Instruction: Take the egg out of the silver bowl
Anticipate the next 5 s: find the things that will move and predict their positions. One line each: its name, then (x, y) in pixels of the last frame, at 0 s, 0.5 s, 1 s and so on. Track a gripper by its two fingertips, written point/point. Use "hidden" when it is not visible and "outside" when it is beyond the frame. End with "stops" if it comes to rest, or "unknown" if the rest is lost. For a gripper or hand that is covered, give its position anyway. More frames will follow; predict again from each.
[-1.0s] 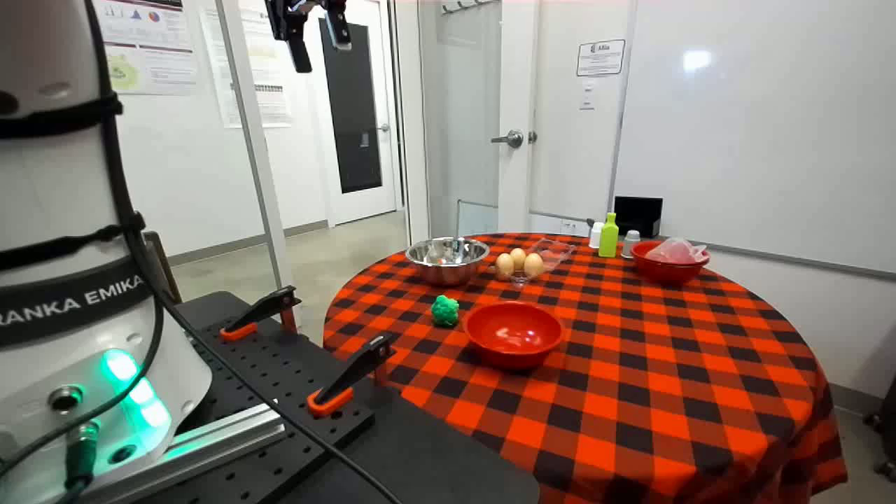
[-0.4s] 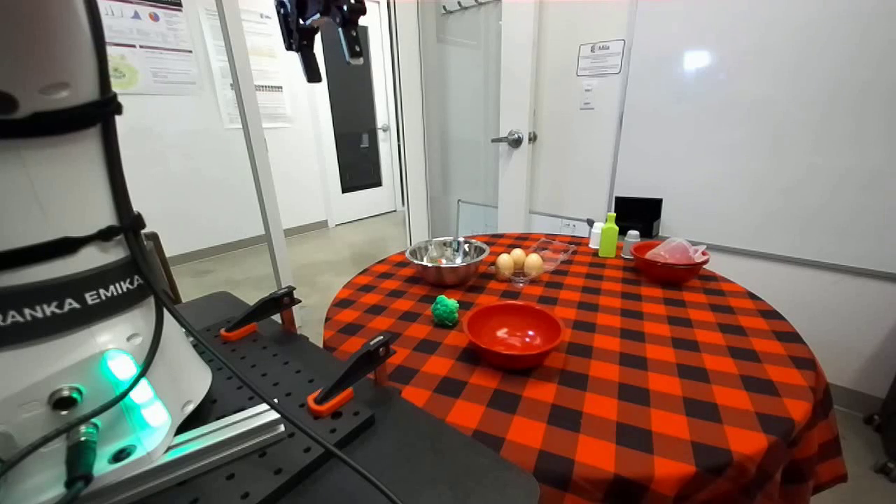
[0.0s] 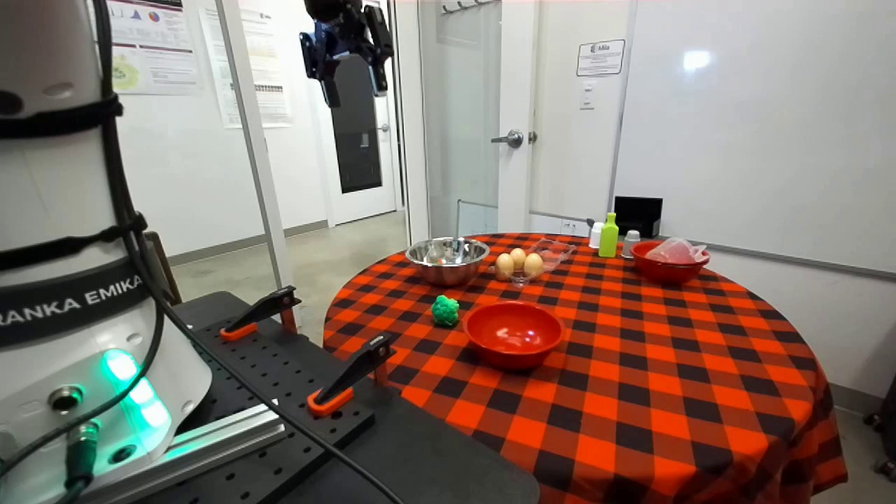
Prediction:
gripper: (382, 96)/(339, 107) (403, 139)/(360, 144) (424, 175)/(388, 175) (444, 202)/(413, 200) (461, 234)/(434, 229) (468, 253)/(447, 244) (464, 262)/(448, 252) (459, 268)/(447, 259) (456, 271)/(443, 262) (458, 273)/(446, 263) (458, 280)/(448, 271)

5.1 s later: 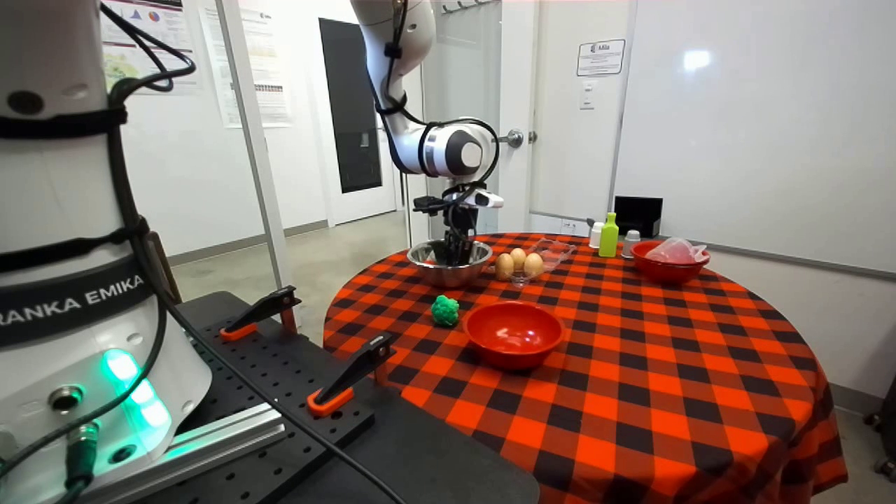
light brown egg: (449, 269) (452, 270) (455, 242) (458, 223) (467, 233) (480, 254) (487, 271) (491, 279) (496, 288) stops
gripper: (457, 281)/(449, 274) (457, 280)/(451, 275) (460, 249)/(454, 244) (459, 223)/(452, 219) (474, 238)/(465, 235) (488, 260)/(480, 255) (491, 281)/(484, 273) (495, 285)/(487, 278) (499, 300)/(491, 293) (505, 303)/(496, 296) (516, 301)/(499, 288)

